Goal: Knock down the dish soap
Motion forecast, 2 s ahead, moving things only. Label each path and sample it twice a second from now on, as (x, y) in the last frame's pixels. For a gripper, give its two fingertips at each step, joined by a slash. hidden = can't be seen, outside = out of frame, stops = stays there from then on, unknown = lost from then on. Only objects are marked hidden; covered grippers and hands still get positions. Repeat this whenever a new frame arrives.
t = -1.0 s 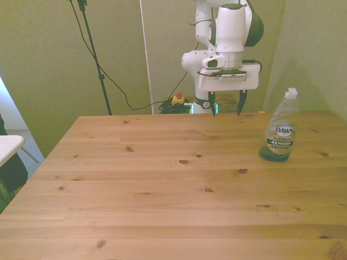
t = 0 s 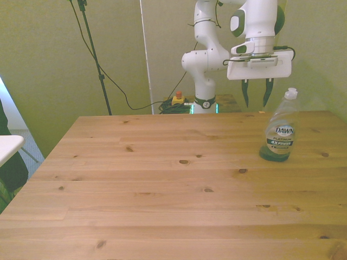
Dawn dish soap bottle: (280, 129) (280, 129) (280, 129) (293, 150) (309, 175)
robot gripper: (248, 107)/(264, 107) (258, 110)/(267, 110) (268, 114)/(270, 114) (277, 129)/(279, 129) (287, 147)/(289, 147)

